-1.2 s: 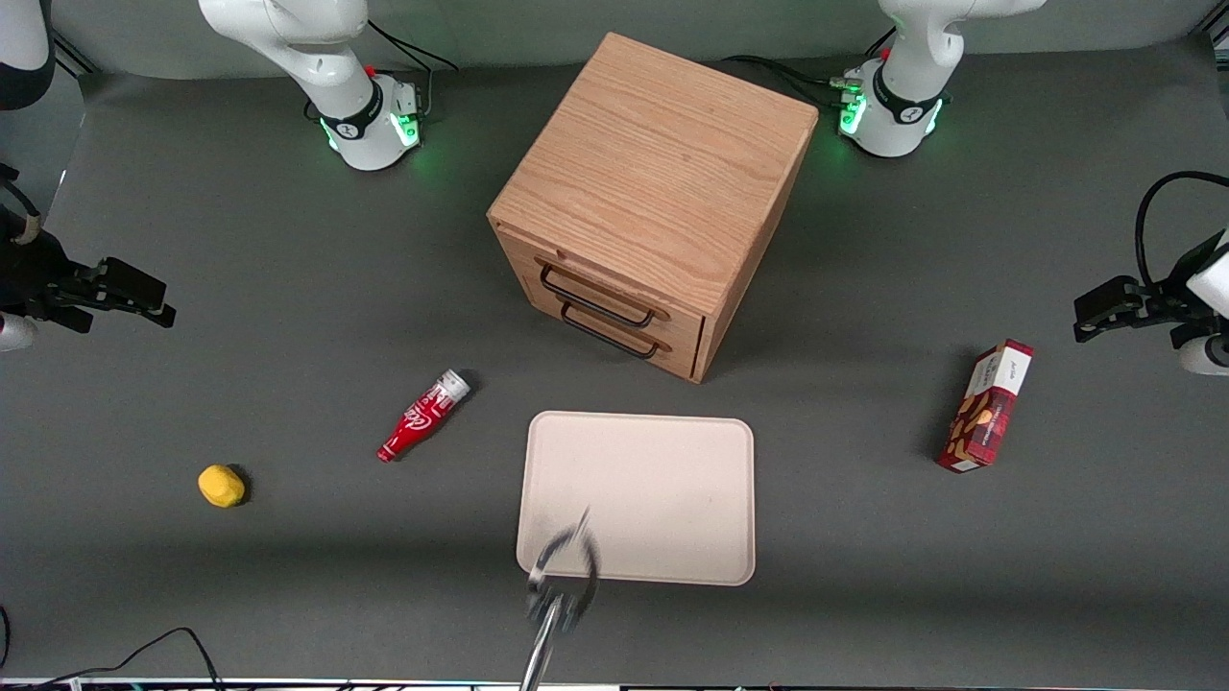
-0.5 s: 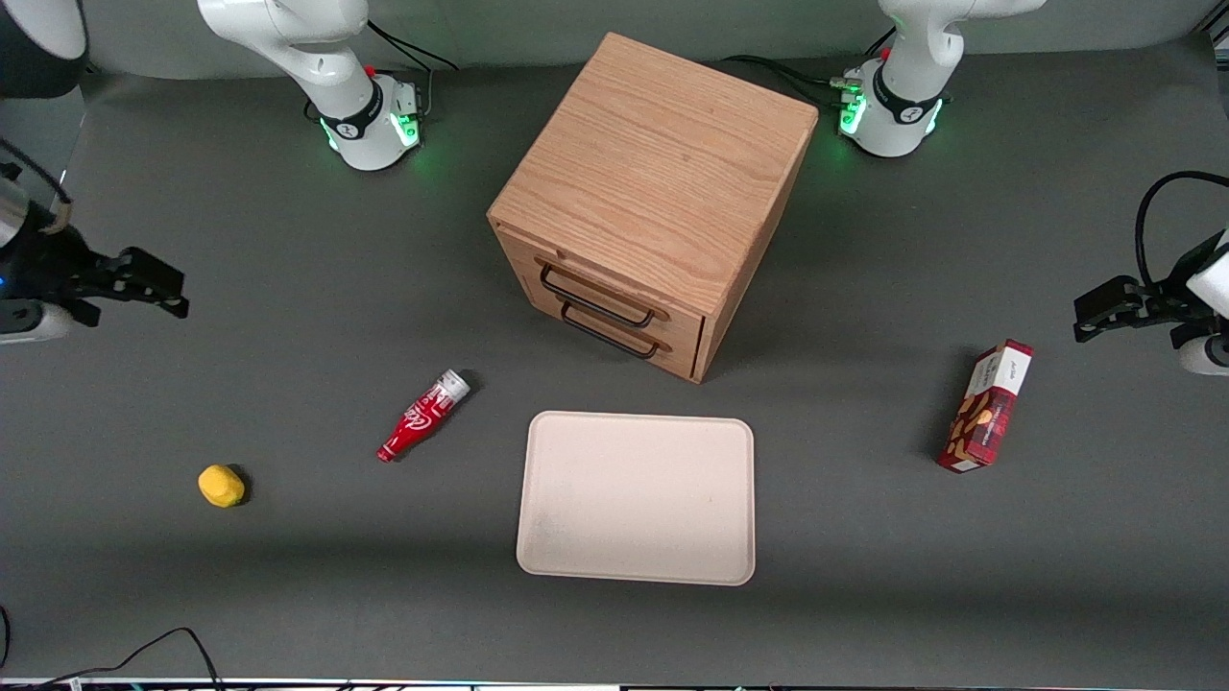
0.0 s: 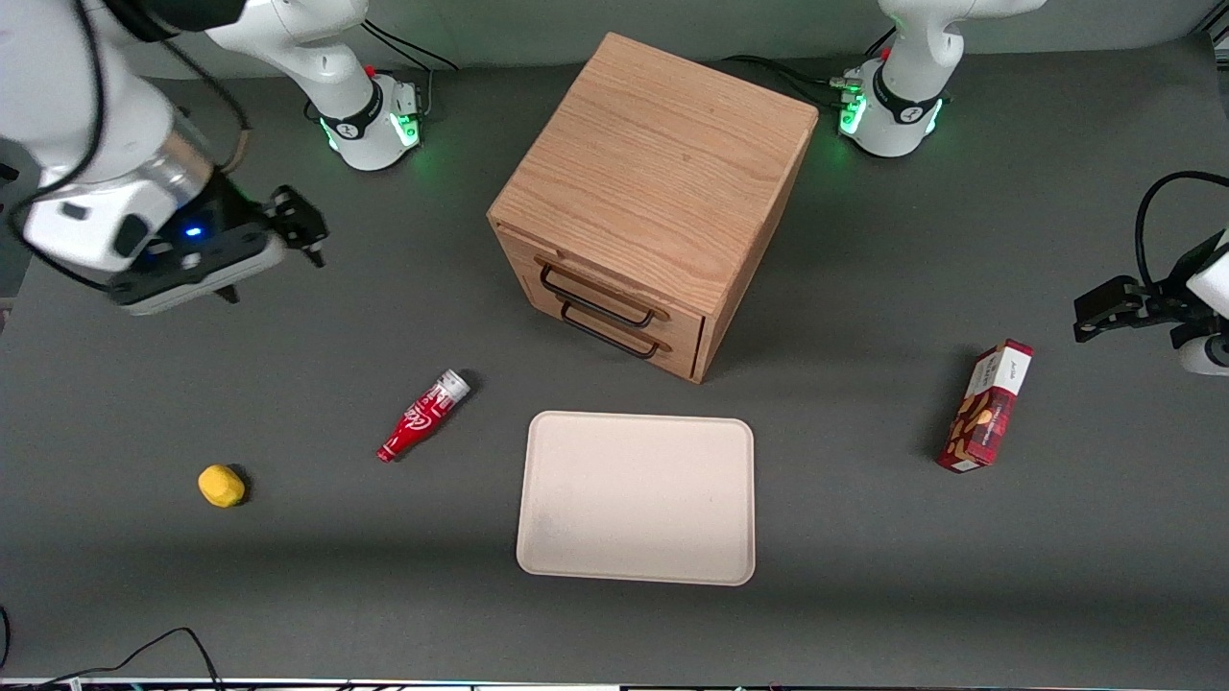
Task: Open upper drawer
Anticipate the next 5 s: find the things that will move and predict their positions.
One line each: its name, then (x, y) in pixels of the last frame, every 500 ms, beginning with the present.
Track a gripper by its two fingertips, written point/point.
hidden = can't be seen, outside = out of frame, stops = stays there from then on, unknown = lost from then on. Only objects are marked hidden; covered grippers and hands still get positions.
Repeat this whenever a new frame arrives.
wooden upper drawer with black handle: (639, 219) (639, 219) (639, 219) (639, 219) (639, 219) (639, 219) (636, 224) (620, 253) (593, 305) (569, 349) (559, 367)
gripper: (238, 295)/(316, 263) (423, 267)/(480, 216) (508, 307)/(546, 248) (521, 334)/(548, 272) (542, 344)/(568, 283) (568, 344)/(593, 286) (567, 354)/(591, 298) (542, 402)/(567, 344) (501, 459)/(530, 399) (458, 510)/(494, 451) (428, 531)/(471, 472)

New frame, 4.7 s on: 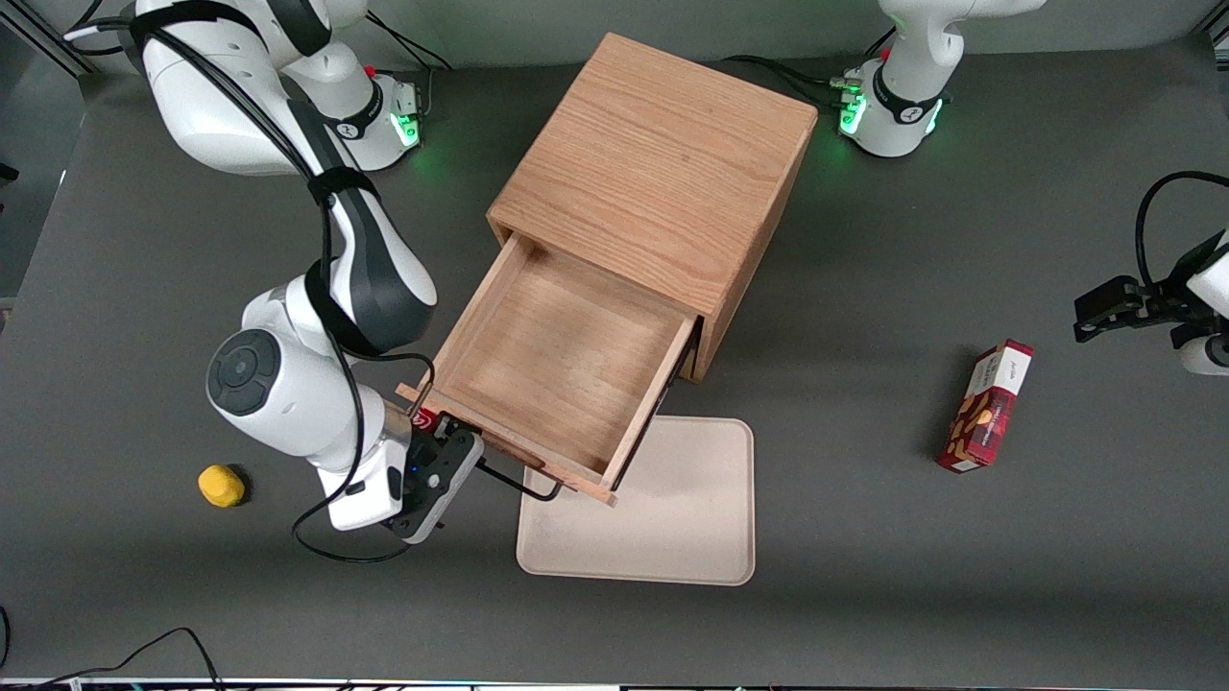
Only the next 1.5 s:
gripper: (440, 523)/(478, 464) (403, 526)/(455, 466) (234, 470)/(300, 424) (147, 370)/(209, 357)

